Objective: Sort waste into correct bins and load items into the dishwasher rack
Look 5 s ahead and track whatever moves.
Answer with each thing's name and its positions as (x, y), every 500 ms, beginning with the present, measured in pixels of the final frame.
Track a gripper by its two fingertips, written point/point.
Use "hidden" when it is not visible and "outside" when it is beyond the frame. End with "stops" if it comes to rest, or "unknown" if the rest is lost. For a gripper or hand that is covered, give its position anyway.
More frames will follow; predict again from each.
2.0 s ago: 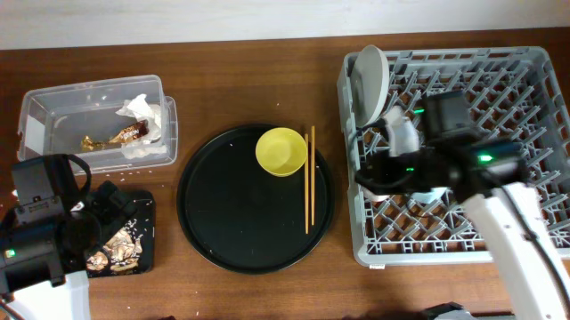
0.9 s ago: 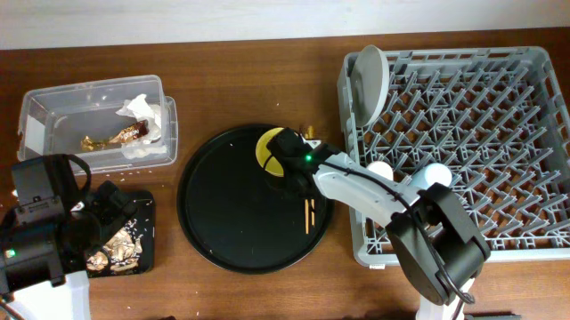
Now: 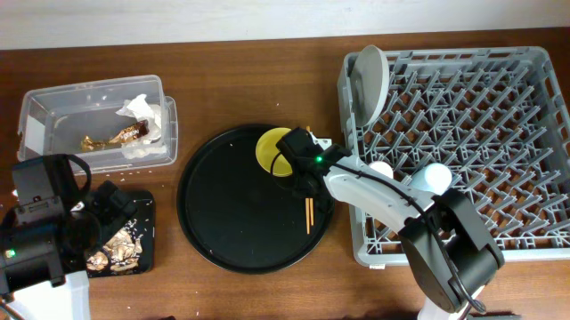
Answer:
wooden chopstick: (306, 183) (311, 184) (315, 185) (315, 185) (313, 185) (337, 169) (362, 153) (376, 149) (384, 154) (391, 157) (391, 157)
wooden chopstick: (310, 175) (314, 176) (319, 176) (319, 176) (316, 177) (316, 177) (316, 177) (316, 177) (316, 177) (317, 177) (358, 153)
robot's right gripper: (309, 185)/(322, 185) (309, 188)/(324, 188) (315, 190)/(321, 190) (311, 191)/(321, 191) (306, 190)/(317, 189) (303, 191)/(314, 191) (318, 183)/(319, 183) (401, 139)/(401, 139) (383, 149)/(398, 148) (312, 178)/(326, 177) (322, 187)/(322, 187)

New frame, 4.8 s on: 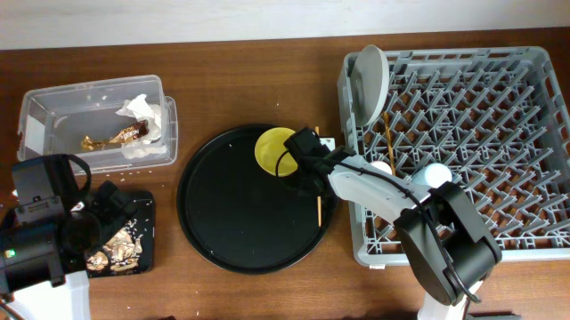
yellow bowl: (280, 152) (281, 152) (281, 152) (281, 152) (294, 139) (325, 107) (395, 86) (425, 118) (429, 129) stops
wooden chopstick: (319, 177) (417, 117) (387, 164) stops
robot's right gripper: (317, 183)/(321, 183) (409, 129)/(410, 129) (385, 152)/(404, 153) (249, 141)/(273, 133) (255, 163)/(265, 159) (248, 139)/(248, 139) (422, 78)/(422, 78) (441, 100)/(445, 110) (427, 113)/(427, 113) (473, 124)/(473, 124) (468, 199)/(524, 228)

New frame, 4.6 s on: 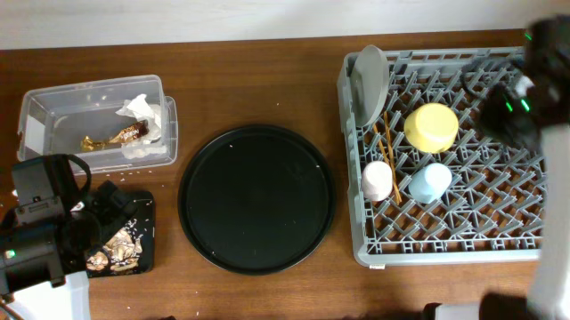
robot's left gripper: (82, 244)/(123, 202) (82, 244)/(123, 202) (82, 243)/(122, 202) (82, 243)/(122, 201) (82, 243)/(122, 201) (82, 243)/(122, 202) (157, 210)/(199, 203) (148, 204)/(195, 203) stops
robot's right gripper: (495, 131)/(495, 131) (467, 199)/(523, 228) (465, 229)/(520, 242) (397, 187)/(438, 185) (394, 195)/(441, 189) stops

